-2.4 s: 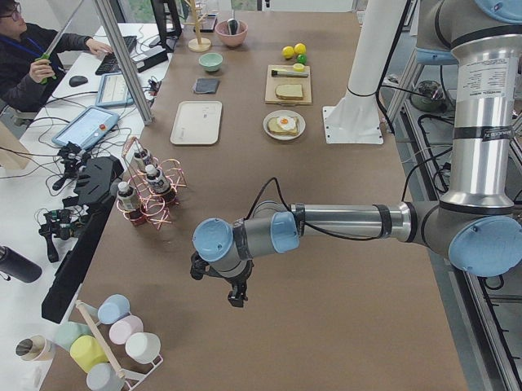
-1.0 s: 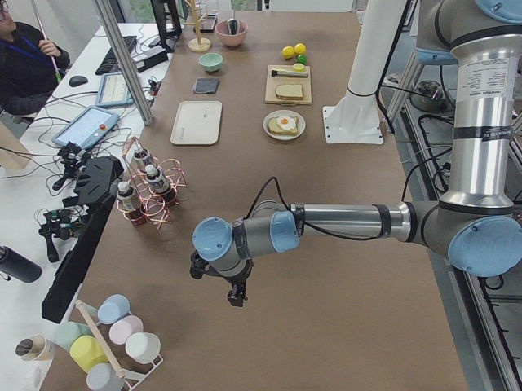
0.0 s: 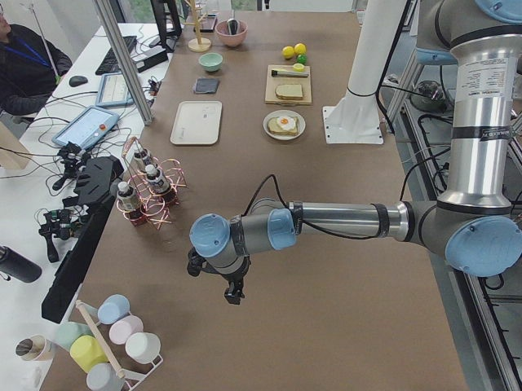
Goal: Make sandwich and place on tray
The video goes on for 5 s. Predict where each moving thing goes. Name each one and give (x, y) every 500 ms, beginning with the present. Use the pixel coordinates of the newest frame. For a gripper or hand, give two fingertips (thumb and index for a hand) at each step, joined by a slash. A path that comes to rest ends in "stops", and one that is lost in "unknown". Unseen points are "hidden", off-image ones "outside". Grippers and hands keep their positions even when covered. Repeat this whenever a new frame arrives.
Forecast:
reacher stick with green handle: (45, 44) (51, 46) (57, 47) (60, 50) (61, 51) (61, 51) (61, 52) (62, 53) (63, 53) stops
robot's left gripper: (239, 294)/(245, 263) (222, 280)/(231, 251) (191, 256)/(206, 229) (180, 223)/(196, 199) (198, 198)/(209, 177) (225, 167)/(232, 147) (231, 159)/(239, 140) stops
robot's right gripper: (269, 9)/(270, 1) (267, 8)/(267, 1) (259, 8)/(256, 1) (253, 20)/(249, 13) (248, 37)/(246, 31) (259, 52)/(259, 47) (274, 71)/(275, 66) (284, 81)/(284, 75) (287, 84)/(287, 79) (288, 87)/(288, 82) (289, 88)/(289, 85)

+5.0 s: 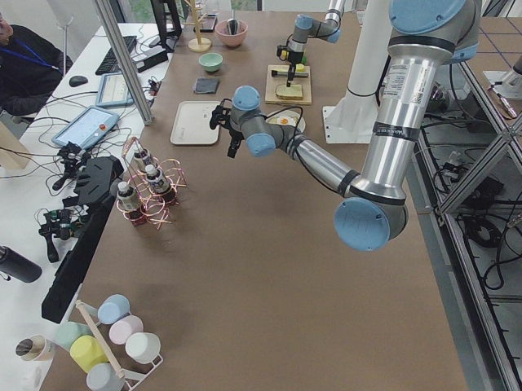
plain bread slice: (289, 91) (288, 90) (286, 88) (284, 98) (282, 109) (283, 113) (284, 117) stops
robot's right gripper: (289, 88)/(289, 85) (288, 86)/(288, 86) (286, 80)/(286, 80) (281, 86)/(281, 86) (282, 100)/(282, 100) (285, 108)/(285, 108) (284, 111)/(284, 111) (284, 112)/(284, 112) (283, 112)/(283, 112) (282, 112)/(283, 109) (273, 103)/(274, 98)

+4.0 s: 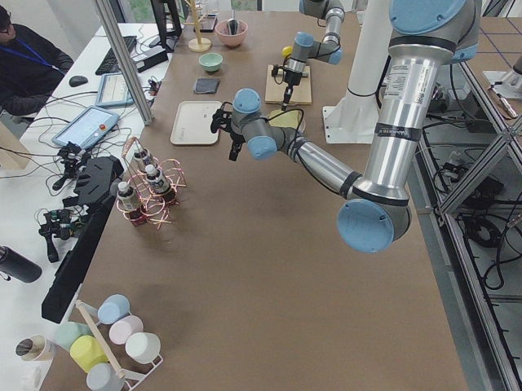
robot's left gripper: (233, 159)/(240, 140) (233, 159)/(240, 140) (234, 158)/(241, 139) (246, 148)/(250, 129) (265, 135)/(268, 117) (272, 137)/(275, 119) (275, 141)/(278, 124) (276, 146)/(279, 131) (280, 146)/(281, 137) (282, 144)/(283, 136) (283, 140)/(283, 139)
robot's right gripper: (283, 112)/(283, 112) (282, 112)/(283, 110) (274, 104)/(275, 99) (261, 80)/(261, 73) (256, 47)/(255, 40) (257, 18)/(255, 11) (266, 9)/(266, 2) (269, 6)/outside stops

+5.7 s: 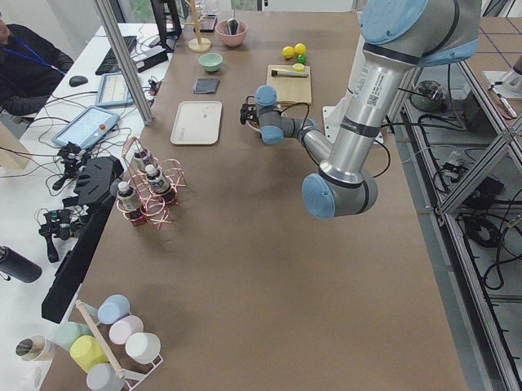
plain bread slice: (266, 116) (230, 115) (203, 113) (196, 113) stops
round white plate: (266, 120) (230, 119) (203, 116) (196, 116) stops
bread slice with fried egg: (265, 121) hidden hidden (196, 117) stops
robot's left gripper: (263, 134)/(264, 133) (228, 136)/(228, 135) (201, 130)/(201, 129) (191, 128)/(191, 128) (194, 128)/(194, 127) (190, 130)/(192, 122) (186, 132)/(190, 116) (215, 135)/(218, 117) (220, 169)/(227, 149) (201, 231)/(215, 208) (211, 282)/(225, 255)

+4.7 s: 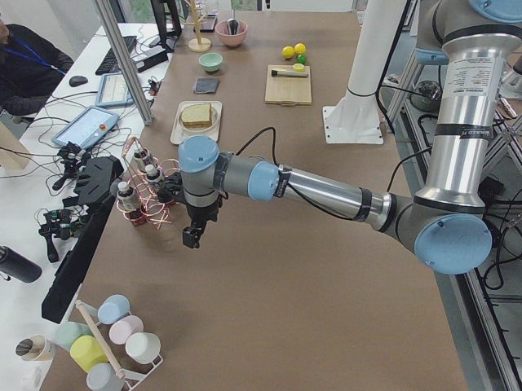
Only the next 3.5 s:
reacher stick with green handle: (71, 60) (71, 60) (71, 60) (71, 60) (70, 58) (62, 48) (53, 37) (45, 29)
hand on the left: outside outside outside outside outside (57, 83)/(60, 86) (57, 73)/(61, 78) (57, 66)/(61, 71)
robot's left gripper: (197, 248)/(213, 224) (223, 306)/(235, 276) (224, 313)/(236, 282) (227, 301)/(235, 270) (229, 299)/(236, 268) stops

